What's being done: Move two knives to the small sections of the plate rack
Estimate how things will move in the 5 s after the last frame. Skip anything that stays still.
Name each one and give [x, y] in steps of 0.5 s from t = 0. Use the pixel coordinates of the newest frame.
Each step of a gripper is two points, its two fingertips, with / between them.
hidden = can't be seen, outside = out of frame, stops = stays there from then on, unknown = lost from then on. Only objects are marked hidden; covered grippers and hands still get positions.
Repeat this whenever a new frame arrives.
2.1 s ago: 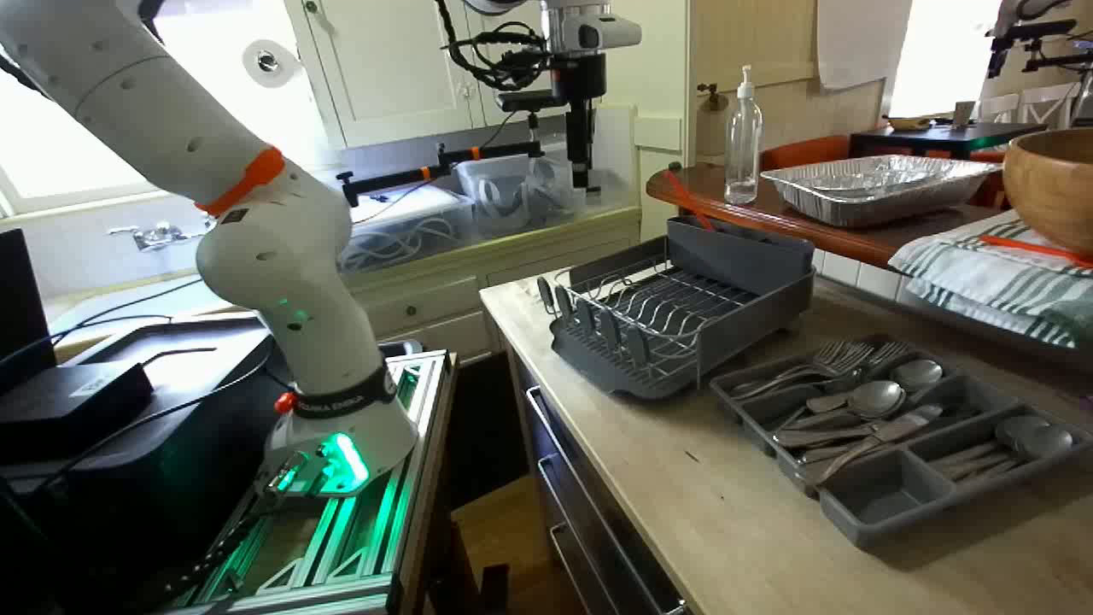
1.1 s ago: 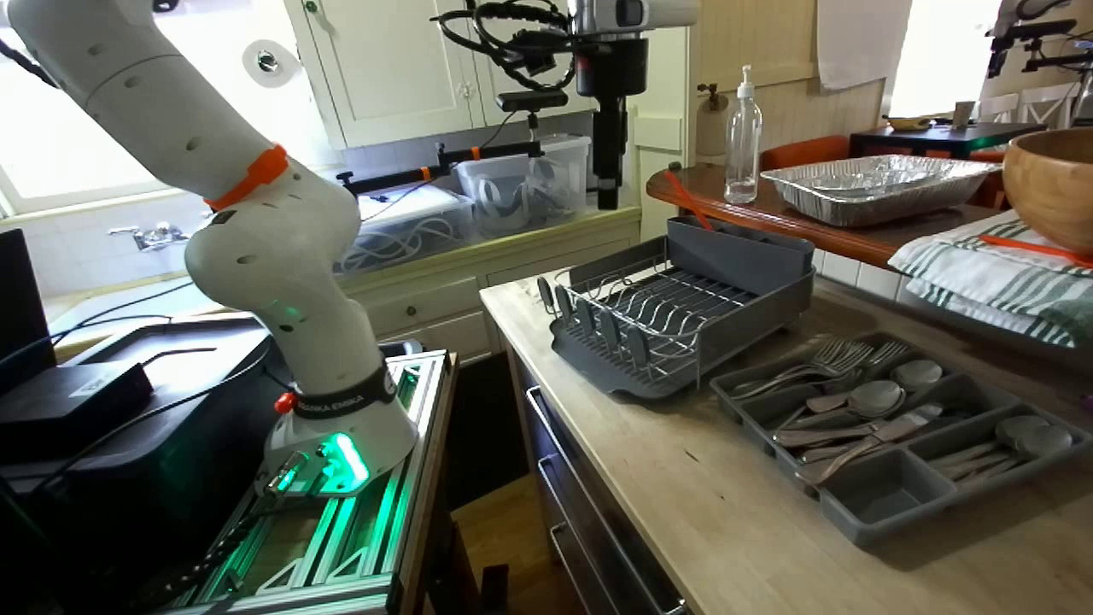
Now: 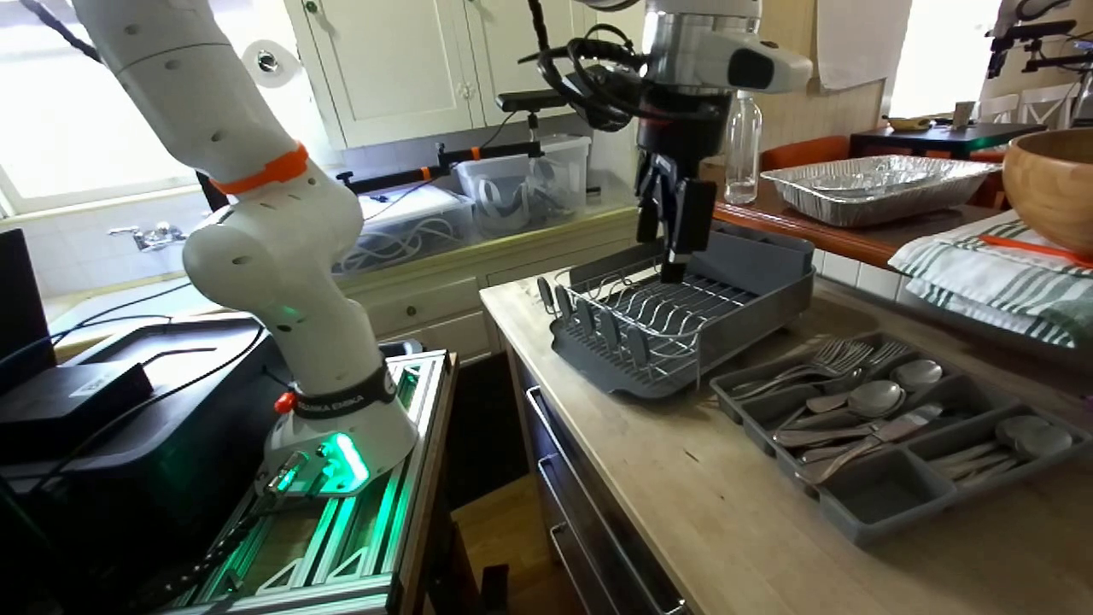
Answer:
gripper: [669, 282]/[644, 246] [764, 341]/[742, 296] [776, 346]/[750, 301] [827, 415]/[782, 365] [860, 472]/[809, 413] [865, 472]/[810, 413] [869, 484]/[804, 425] [865, 513]/[801, 462] [837, 481]/[809, 461] [844, 463]/[815, 447] [838, 444]/[809, 430]

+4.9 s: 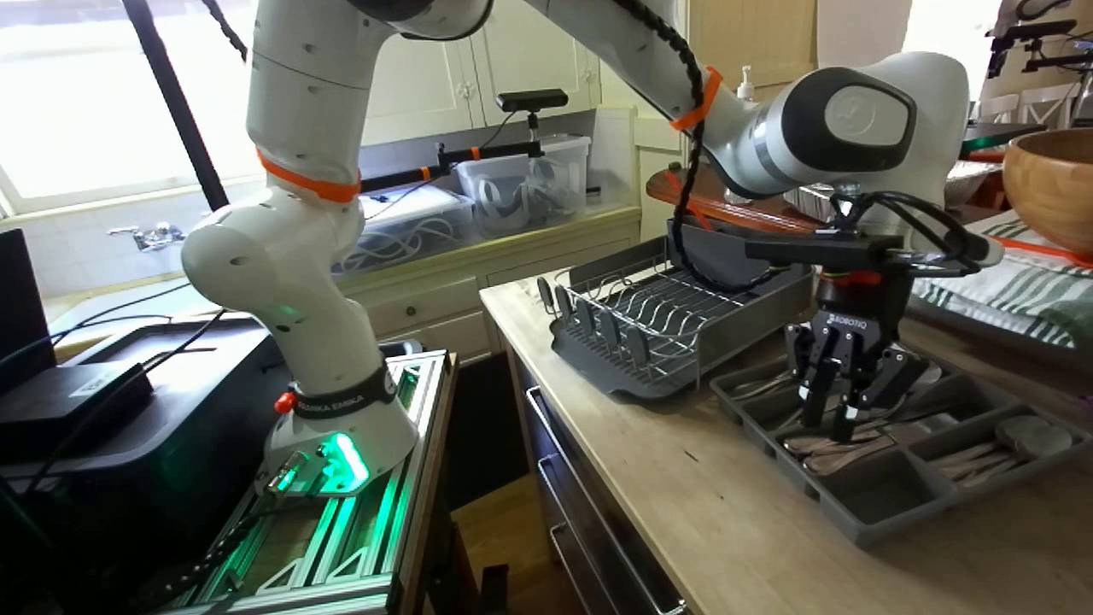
silver table knife: [883, 441] [883, 441] [883, 441] [883, 441] [883, 441] [881, 436] [878, 415] [875, 393] [874, 368] [880, 320] [907, 277]
silver table knife: [868, 442] [868, 442] [868, 442] [868, 442] [868, 442] [871, 439] [868, 420] [865, 400] [862, 380] [857, 358] [873, 325]
gripper: [841, 442]/[813, 429] [839, 459]/[790, 431] [858, 459]/[786, 420] [861, 481]/[792, 437] [857, 489]/[801, 449] [837, 471]/[822, 459] [833, 457]/[821, 449] [833, 390]/[820, 386] [824, 337]/[811, 333] [816, 289]/[803, 287] [849, 248]/[834, 248]

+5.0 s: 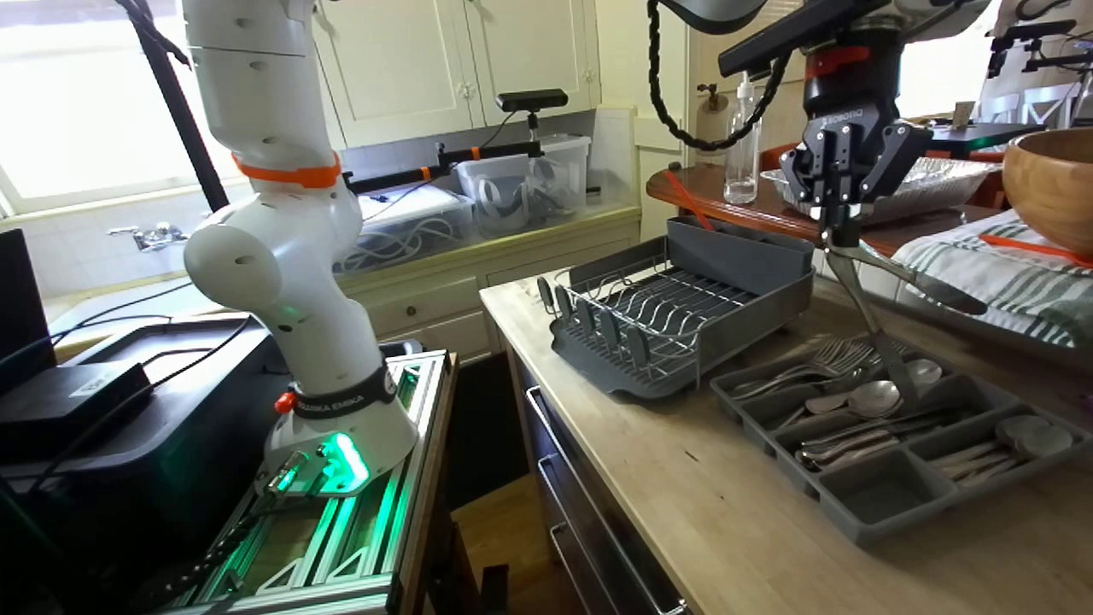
silver table knife: [907, 277] [901, 259] [868, 243] [853, 188] [839, 134] [822, 138] [794, 140] [777, 137] [783, 133] [800, 130] [789, 115]
silver table knife: [873, 325] [866, 310] [835, 292] [833, 226] [830, 159] [826, 163] [806, 164] [798, 159] [817, 148] [836, 141] [824, 125]
gripper: [849, 248]/[834, 248] [850, 227]/[834, 228] [828, 184]/[810, 188] [829, 184]/[811, 188] [844, 100]/[826, 107] [835, 59]/[820, 65] [835, 67]/[821, 72] [805, 66]/[796, 68] [837, 56]/[834, 56] [842, 66]/[841, 66] [824, 41]/[821, 42]

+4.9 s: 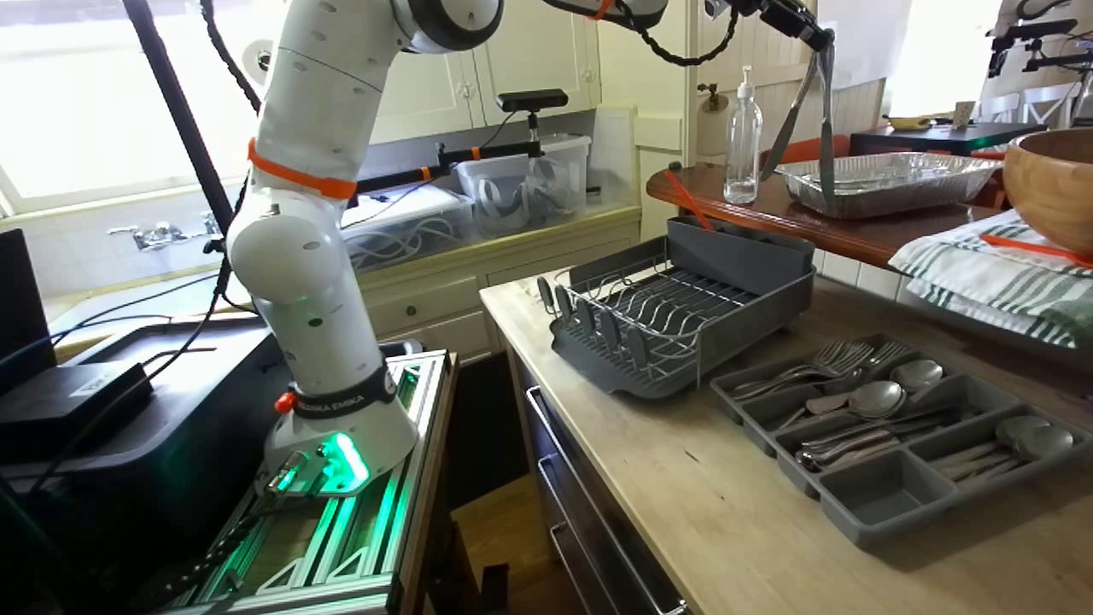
silver table knife: [791, 116] [784, 113] [776, 114] [762, 126] [758, 135] [764, 137] [757, 144] [745, 153] [754, 163] [759, 212] [760, 232]
silver table knife: [827, 126] [816, 122] [806, 123] [791, 136] [785, 144] [790, 146] [783, 153] [770, 164] [780, 172] [773, 205] [760, 230]
gripper: [828, 45]/[826, 45] [819, 38]/[815, 39] [805, 42]/[801, 43] [799, 57]/[795, 59] [768, 60]/[763, 61] [780, 56]/[774, 57] [790, 81]/[784, 82] [766, 88]/[761, 89] [782, 93]/[777, 94] [790, 131]/[782, 131] [783, 77]/[756, 81]

